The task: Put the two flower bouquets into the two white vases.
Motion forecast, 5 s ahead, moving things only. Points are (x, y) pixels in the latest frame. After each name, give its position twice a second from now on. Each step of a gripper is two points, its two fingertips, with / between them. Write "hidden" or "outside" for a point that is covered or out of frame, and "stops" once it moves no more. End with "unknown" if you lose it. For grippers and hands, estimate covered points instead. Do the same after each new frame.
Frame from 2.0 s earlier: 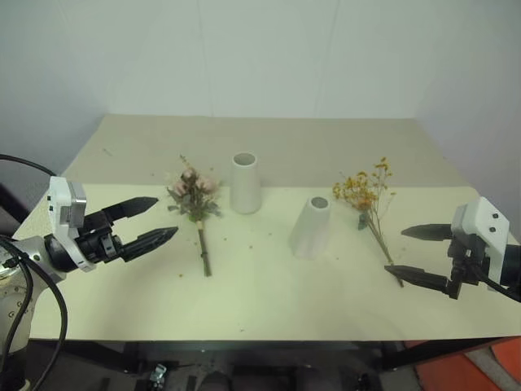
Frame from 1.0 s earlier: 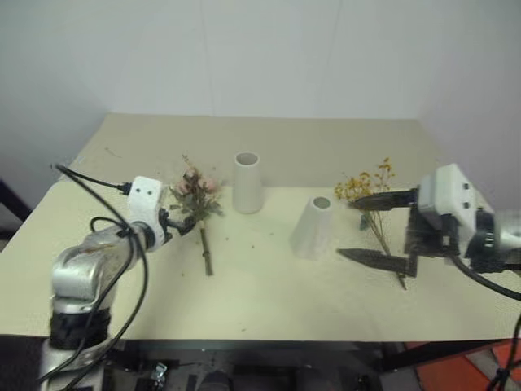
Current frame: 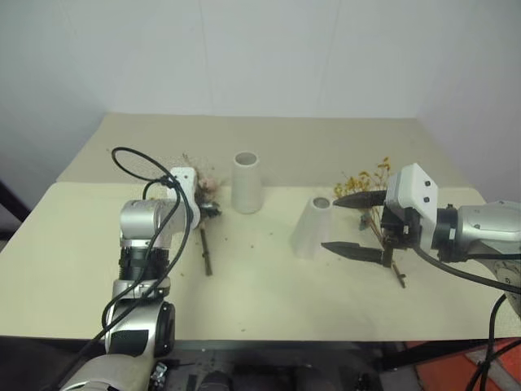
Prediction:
pink rose bouquet: (197, 207) (202, 204) (195, 181) (137, 51) (157, 36) (168, 38) (180, 44) (188, 48) (196, 51) (203, 55) (193, 45)
left gripper: (190, 217)/(212, 216) (199, 217)/(208, 218) (188, 198)/(195, 200) (143, 68)/(151, 68) (160, 43)/(167, 42) (172, 51)/(179, 49) (185, 59)/(191, 57) (193, 65)/(200, 63) (200, 70)/(207, 69) (208, 76)/(214, 74) (198, 59)/(204, 59)
right gripper: (332, 204)/(321, 244) (338, 203)/(324, 243) (339, 202)/(325, 242) (339, 194)/(322, 233) (331, 190)/(309, 229) (324, 190)/(298, 230) (323, 202)/(294, 242) (323, 207)/(294, 245) (324, 207)/(295, 244) (326, 207)/(296, 244) (322, 204)/(290, 241)

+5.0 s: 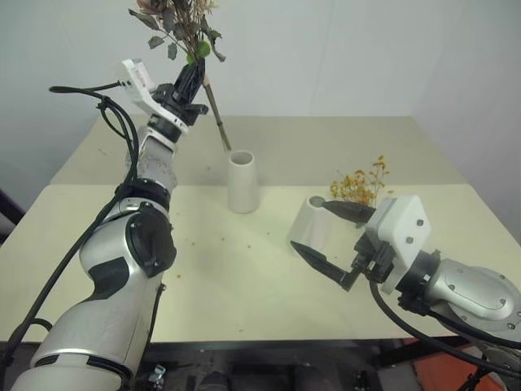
pink rose bouquet: (193, 45) (208, 55) (221, 65) (227, 74) (224, 87) (256, 117) (264, 124) (256, 124) stops
yellow flower bouquet: (370, 213) (370, 213) (370, 213) (370, 213) (370, 213) (370, 213) (370, 213) (363, 209) (364, 209) (373, 207) (480, 65)
left gripper: (198, 59)/(204, 59) (212, 74)/(219, 73) (224, 95)/(231, 94) (226, 103)/(237, 105) (218, 111)/(241, 117) (185, 121)/(211, 135) (198, 154)/(209, 187) (240, 182)/(246, 224) (252, 191)/(256, 235) (252, 192)/(259, 235) (243, 191)/(250, 229)
right gripper: (322, 204)/(290, 241) (321, 209)/(291, 245) (322, 211)/(293, 248) (334, 189)/(299, 223) (334, 187)/(300, 220) (342, 183)/(308, 216) (396, 205)/(364, 224) (378, 211)/(358, 233) (360, 210)/(353, 223) (364, 212)/(367, 226) (456, 84)/(449, 88)

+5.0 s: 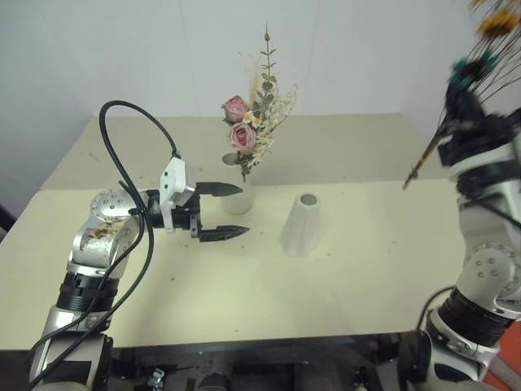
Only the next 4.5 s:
pink rose bouquet: (254, 124) (256, 124) (254, 124) (254, 124) (254, 124) (254, 124) (256, 124) (267, 124) stops
yellow flower bouquet: (480, 65) (401, 72) (384, 85) (360, 102) (351, 127) (342, 153) (335, 163) (344, 165) stops
left gripper: (243, 191)/(250, 229) (240, 185)/(247, 222) (240, 187)/(249, 225) (237, 187)/(246, 227) (237, 185)/(245, 226) (237, 183)/(245, 225) (238, 184)/(245, 226) (230, 188)/(237, 228) (195, 187)/(204, 226) (181, 196)/(190, 235)
right gripper: (456, 84)/(449, 88) (363, 95)/(356, 97) (347, 106)/(340, 108) (324, 121)/(317, 125) (326, 145)/(309, 156) (328, 168)/(301, 187) (334, 185)/(301, 208) (360, 218)/(335, 243) (419, 227)/(396, 257) (416, 223)/(395, 252)

